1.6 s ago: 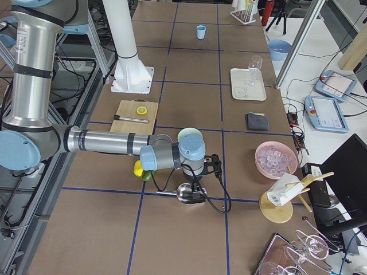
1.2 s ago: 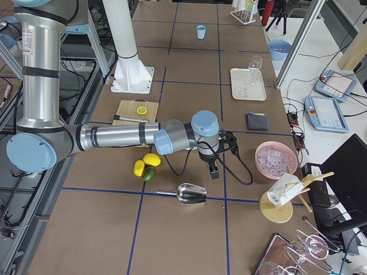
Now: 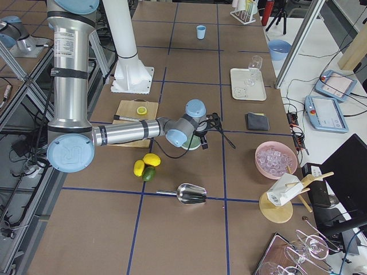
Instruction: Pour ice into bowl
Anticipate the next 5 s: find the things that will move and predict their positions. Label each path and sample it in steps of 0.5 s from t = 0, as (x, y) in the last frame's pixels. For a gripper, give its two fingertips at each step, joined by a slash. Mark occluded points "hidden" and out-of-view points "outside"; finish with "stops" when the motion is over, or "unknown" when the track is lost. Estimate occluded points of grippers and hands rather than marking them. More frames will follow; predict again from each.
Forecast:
light green bowl: (190, 139) (195, 135) (199, 132) (205, 108) (209, 82) (203, 69) (198, 59) stops
robot's right gripper: (200, 136)/(204, 149) (199, 143)/(202, 152) (201, 144)/(201, 145) (209, 114)/(209, 115) (208, 83)/(208, 83) (200, 66)/(200, 67) (198, 65)/(198, 65) (204, 59)/(204, 65) (226, 73)/(228, 83) (238, 104)/(245, 116) (233, 143)/(244, 158)

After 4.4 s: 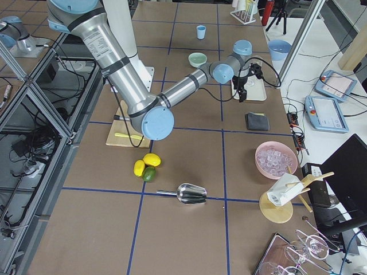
robot's left gripper: outside outside outside/(210, 2) (211, 5)/(207, 10) (202, 17)/(201, 22) (198, 20)/(198, 25) (199, 25)/(198, 31) (199, 30)/(199, 36) (200, 32)/(199, 38) (202, 31)/(202, 37) (203, 32)/(203, 38)
robot's right gripper: (236, 95)/(243, 106) (235, 136)/(246, 150) (226, 154)/(236, 170) (219, 162)/(228, 179) stops

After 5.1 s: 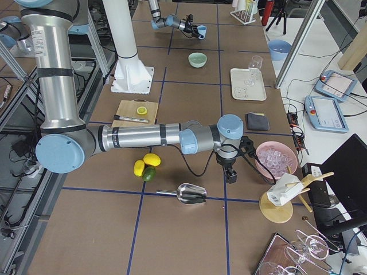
light blue cup: (201, 32) (202, 33) (203, 33) (203, 35) (203, 37) (203, 40) stops
small clear ice cubes: hidden hidden hidden hidden hidden (202, 42) (202, 44) (200, 47) (199, 52) (198, 58) (197, 60)
robot's left gripper: (203, 32)/(203, 38) (204, 33)/(204, 37) (205, 34)/(204, 38) (208, 36)/(206, 41) (210, 36)/(207, 43) (210, 37)/(207, 46) (208, 41)/(205, 49) (208, 41)/(205, 48) stops
robot's right gripper: (220, 163)/(228, 181) (220, 163)/(228, 181) (219, 167)/(225, 185) (208, 177)/(212, 196) (203, 181)/(205, 201) stops

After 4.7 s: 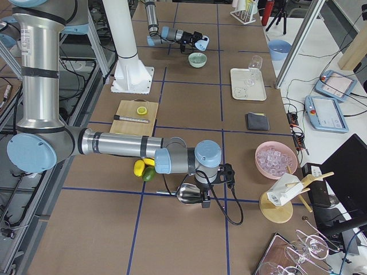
light blue cup: (202, 44) (202, 42) (201, 41) (199, 39) (193, 38) (186, 36) (180, 35) (180, 34) (184, 25) (190, 21) (199, 21)
robot's left gripper: (208, 41)/(206, 46) (208, 41)/(206, 46) (208, 41)/(206, 46) (207, 34)/(206, 41) (201, 34)/(198, 43) (192, 38)/(188, 44) (187, 37)/(184, 41) (186, 38)/(182, 42) (190, 27)/(184, 31) (196, 23)/(191, 27) (202, 24)/(199, 28)

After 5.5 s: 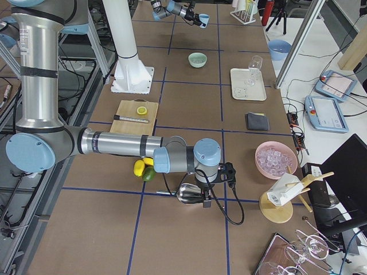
light blue cup: (204, 21) (204, 23) (204, 25) (203, 27) (202, 29) stops
robot's left gripper: (206, 23)/(205, 26) (207, 25)/(207, 29) (207, 28)/(207, 32) (206, 30)/(206, 34) (204, 31)/(204, 35) (203, 30)/(203, 35) (204, 25)/(204, 30) (209, 19)/(209, 24) (218, 10)/(217, 17) outside/(221, 8) outside

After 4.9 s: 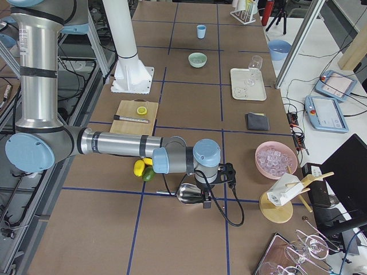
light green bowl: (197, 60) (197, 60) (197, 60) (197, 60) (197, 60) (197, 60) (197, 60) (197, 60) (201, 57) (205, 71) (205, 103)
robot's right gripper: (203, 183)/(206, 204) (205, 181)/(208, 202) (210, 155)/(216, 174) (210, 103)/(217, 119) (206, 71)/(210, 83) (198, 61)/(200, 71) (196, 59)/(196, 67) (198, 63)/(198, 68) (199, 62)/(199, 63) (210, 72)/(210, 72) (215, 102)/(215, 103)

